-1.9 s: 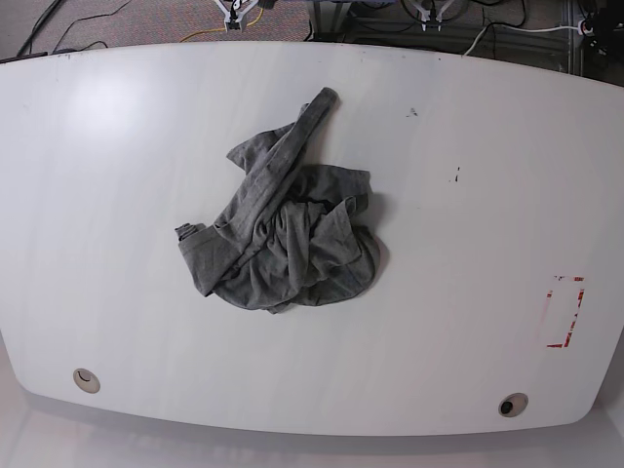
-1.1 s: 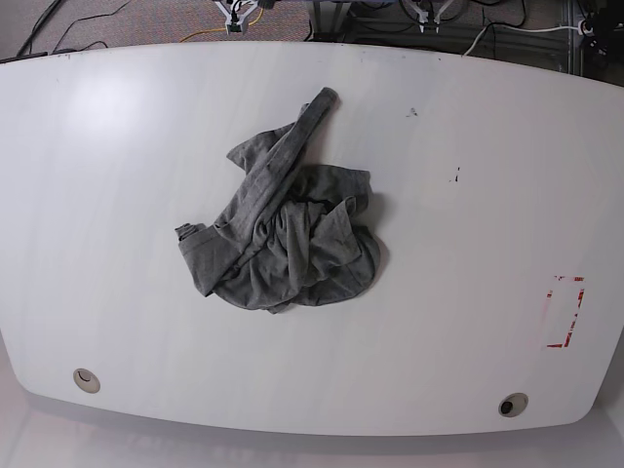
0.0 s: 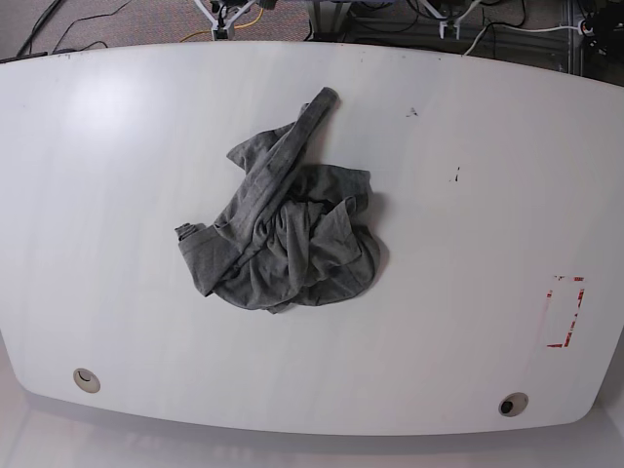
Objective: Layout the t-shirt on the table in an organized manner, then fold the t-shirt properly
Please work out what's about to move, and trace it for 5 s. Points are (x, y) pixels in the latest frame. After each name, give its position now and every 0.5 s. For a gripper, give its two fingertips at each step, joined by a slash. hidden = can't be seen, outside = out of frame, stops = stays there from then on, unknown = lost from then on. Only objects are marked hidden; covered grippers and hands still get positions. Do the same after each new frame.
robot's left gripper: (449, 14)/(449, 14) (458, 11)/(458, 11) outside (465, 16)/(464, 16) (466, 39)/(466, 39) (467, 35)/(467, 35) (467, 23)/(466, 23) (467, 6)/(467, 6) outside outside outside
robot's right gripper: (241, 10)/(239, 10) (232, 14)/(229, 14) outside outside (230, 32)/(229, 32) (231, 20)/(229, 20) (229, 5)/(227, 5) outside outside outside outside

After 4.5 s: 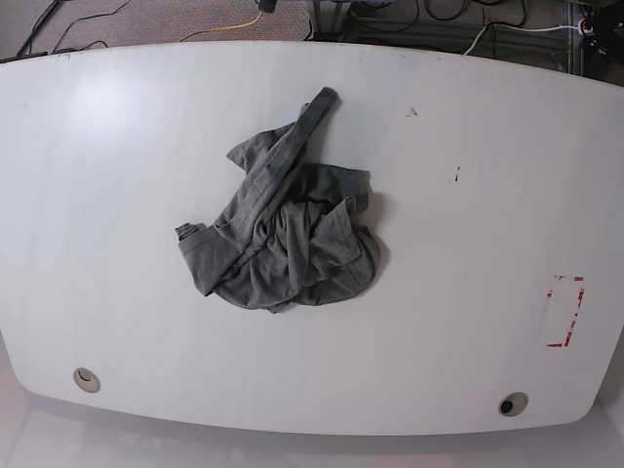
robot's left gripper: outside outside outside outside outside (476, 29)/(476, 28) (481, 82)/(481, 82) (488, 135)/(488, 135) (500, 170)/(485, 169) (511, 180)/(462, 178) (508, 186)/(457, 182)
robot's right gripper: outside outside outside outside outside (177, 3)/(176, 3) (175, 39)/(174, 39) (179, 86)/(177, 87) (199, 127)/(177, 128) (233, 140)/(208, 139) (262, 144)/(238, 149)

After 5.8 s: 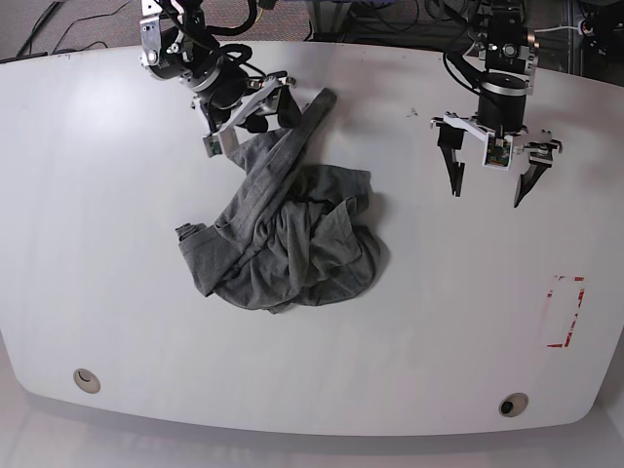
gray t-shirt: (284, 228) (284, 228) (284, 228) (284, 228) (285, 229) (285, 231) (284, 232) (282, 233) (282, 234) (268, 250) (255, 266)
robot's left gripper: (516, 205)/(465, 197) (548, 206)/(498, 198) (550, 204)/(501, 194) (550, 204)/(501, 194) (550, 204)/(501, 194) (551, 205)/(501, 195) (550, 205)/(501, 195) (552, 215)/(502, 206) (546, 227)/(497, 218) (532, 246)/(482, 235) (470, 240)/(422, 220)
robot's right gripper: (299, 124)/(272, 128) (313, 118)/(285, 122) (321, 118)/(294, 121) (330, 119)/(304, 122) (333, 127)/(310, 129) (318, 132)/(317, 132) (281, 153)/(280, 154) (241, 198)/(240, 199) (212, 259)/(211, 260) (151, 336)/(149, 336) (125, 382)/(124, 383)

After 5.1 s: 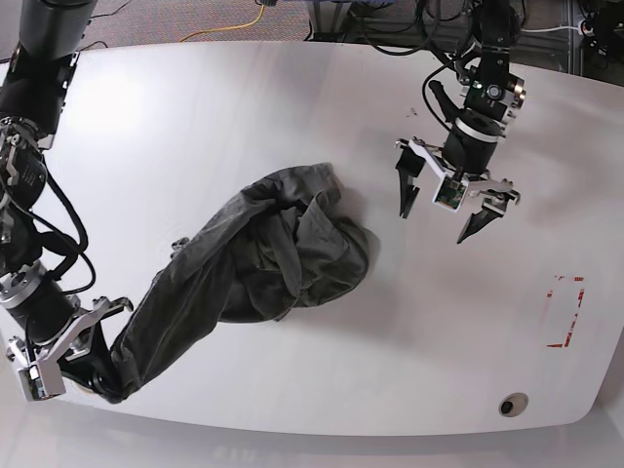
gray t-shirt: (253, 269) (252, 268) (253, 267) (250, 269) (246, 270) (239, 270) (239, 267) (239, 266) (241, 271) (248, 286) (257, 303)
robot's left gripper: (459, 240)/(412, 220) (434, 238)/(390, 223) (403, 245)/(361, 228) (388, 247)/(347, 233) (369, 259)/(330, 246) (354, 260)/(315, 248) (344, 257)/(307, 241) (341, 257)/(304, 244) (330, 258)/(320, 255) (327, 259)/(326, 258) (356, 315)/(355, 315)
robot's right gripper: (119, 389)/(118, 390) (118, 392)/(116, 393) (123, 383)/(121, 384) (123, 383)/(122, 384) (123, 384)/(122, 384) (123, 384)/(122, 384) (130, 379)/(128, 379) (130, 377)/(129, 378) (131, 377)/(129, 378) (131, 377)/(129, 378) (117, 393)/(116, 393)

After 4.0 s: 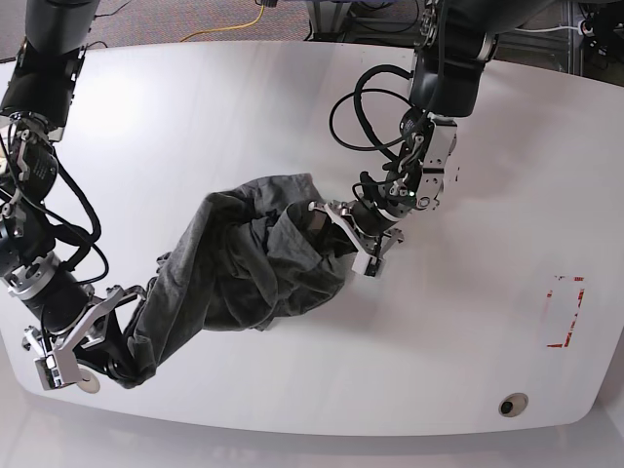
gray t-shirt: (241, 271) (249, 287) (257, 304) (265, 327) (258, 365) (255, 390) (277, 395) (295, 383) (293, 375) (295, 388) (314, 404)
robot's left gripper: (330, 258)/(321, 255) (327, 260)/(327, 259) (359, 319)/(358, 318) (399, 376)/(398, 375) (471, 465)/(470, 464) outside outside outside outside outside outside
robot's right gripper: (131, 377)/(129, 378) (131, 377)/(129, 378) (115, 394)/(114, 395) (85, 421)/(84, 421) (51, 449)/(49, 449) outside outside outside outside outside outside

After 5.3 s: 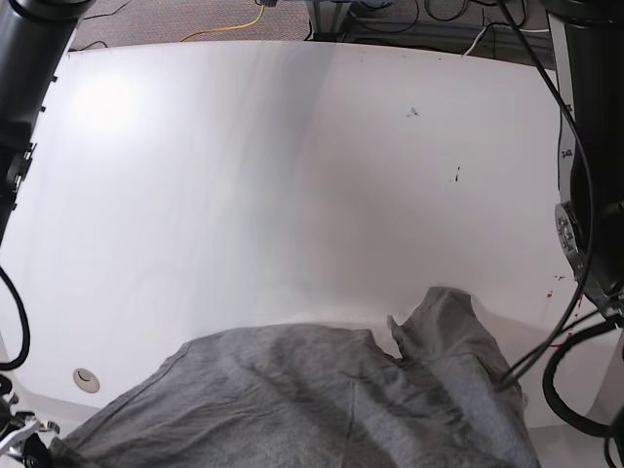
gray t-shirt: (324, 406) (327, 349) (330, 292) (331, 261) (331, 240) (339, 219) (339, 211) stops
robot's left gripper: outside outside (520, 332)/(519, 332) (520, 220)/(519, 220) (532, 155)/(531, 155) (549, 137)/(549, 137) (563, 127)/(530, 119) (577, 177)/(542, 169) (553, 246)/(516, 235) (494, 301)/(486, 298) (427, 304)/(426, 304)
robot's right gripper: outside (66, 386)/(65, 386) (122, 272)/(121, 272) (140, 214)/(139, 214) (146, 167)/(145, 167) (147, 148)/(146, 148) (162, 143)/(126, 157) (158, 191)/(120, 201) (240, 196)/(203, 214) (266, 200)/(249, 209) (258, 185)/(258, 185)

